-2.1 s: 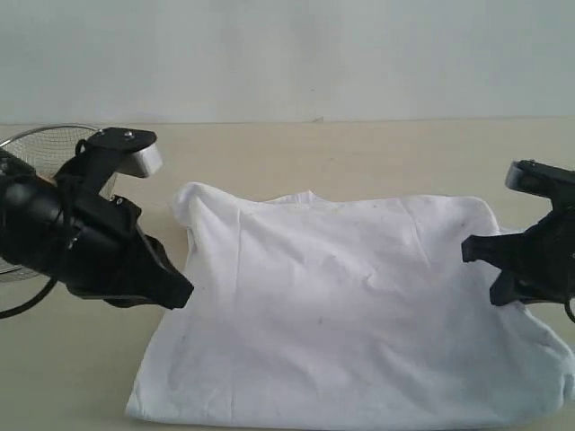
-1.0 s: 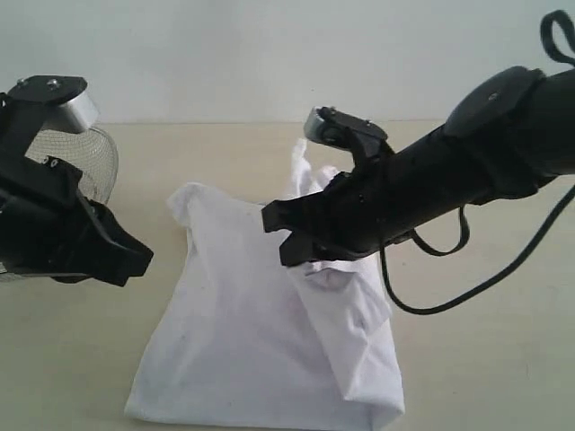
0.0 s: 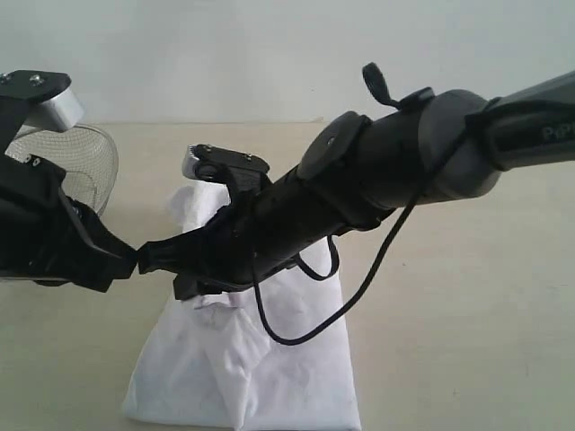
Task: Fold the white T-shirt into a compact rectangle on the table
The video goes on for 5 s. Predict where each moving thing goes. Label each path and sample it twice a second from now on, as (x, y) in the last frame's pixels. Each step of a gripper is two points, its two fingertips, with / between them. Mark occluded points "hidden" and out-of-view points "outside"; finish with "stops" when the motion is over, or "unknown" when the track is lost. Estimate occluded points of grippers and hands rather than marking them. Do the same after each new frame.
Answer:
white T-shirt: (250, 314) (246, 314) (243, 314) (243, 314) (243, 314) (243, 314) (243, 314) (243, 314) (241, 312) (237, 311) (236, 311)
robot's left gripper: (131, 266)/(135, 268) (128, 267)/(131, 269) (125, 273)/(129, 275) (152, 284)/(156, 286) (242, 278)/(245, 280) (268, 269)/(271, 271) (277, 266)/(280, 267) (265, 274)/(268, 276) (201, 237)/(203, 239) (162, 211)/(166, 213) (170, 203)/(174, 204)
robot's right gripper: (176, 289)/(177, 289) (141, 285)/(188, 285) (152, 269)/(175, 268) (281, 202)/(281, 202) (332, 207)/(332, 207) (332, 208)/(332, 208) (331, 210)/(331, 210) (331, 211)/(331, 211) (331, 211)/(331, 211) (331, 216)/(334, 216) (314, 271)/(354, 275)

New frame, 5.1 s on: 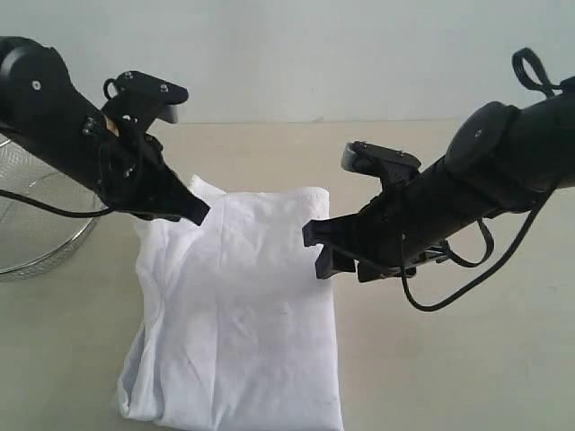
white T-shirt: (236, 311) (236, 311) (236, 311) (236, 312) (247, 308) (258, 305) (309, 279) (409, 225) (443, 215) (460, 208) (462, 207)
robot's left gripper: (176, 214)/(180, 215) (186, 238)/(189, 239) (177, 245)/(179, 247) (180, 264)/(183, 266) (181, 271)/(183, 273) (181, 274)/(183, 276) (174, 188)/(178, 189) (115, 126)/(119, 127) (101, 136)/(105, 137) stops
robot's right gripper: (314, 272)/(353, 276) (304, 286)/(342, 293) (287, 297)/(323, 309) (280, 293)/(316, 304) (258, 291)/(295, 301) (282, 291)/(284, 291) (359, 256)/(360, 256) (449, 201)/(450, 201) (490, 195)/(491, 196) (502, 199)/(503, 200) (485, 182)/(526, 208)

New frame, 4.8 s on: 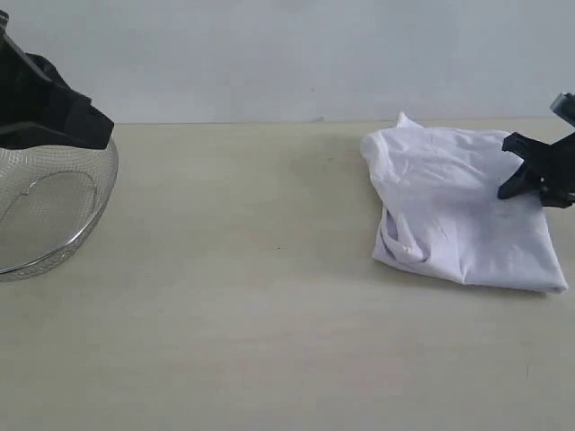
robot's left gripper: (101, 135)/(106, 136) (102, 135)/(107, 136) (103, 135)/(107, 136) (149, 125)/(153, 125) (160, 118)/(164, 118) (116, 77)/(120, 76) outside outside outside outside outside
robot's right gripper: (497, 192)/(513, 202) (496, 172)/(541, 196) (553, 146)/(562, 150) (518, 197)/(519, 198) (455, 240)/(457, 240) (455, 238)/(457, 238) (455, 238)/(457, 238) (456, 238)/(457, 238) (456, 233)/(458, 233) stops

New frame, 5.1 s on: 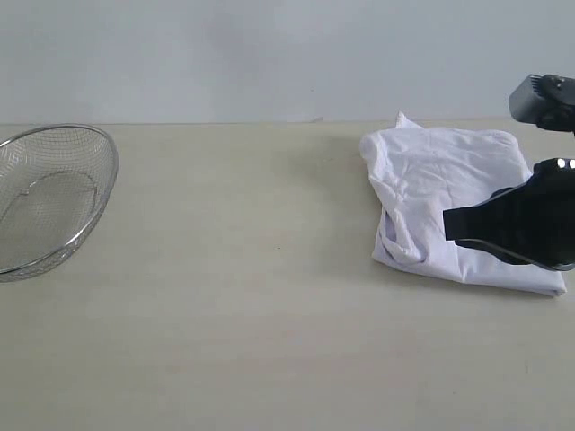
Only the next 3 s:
robot's right gripper: (456, 232)/(458, 232) (456, 232)/(458, 232) (555, 96)/(557, 96) outside outside outside outside

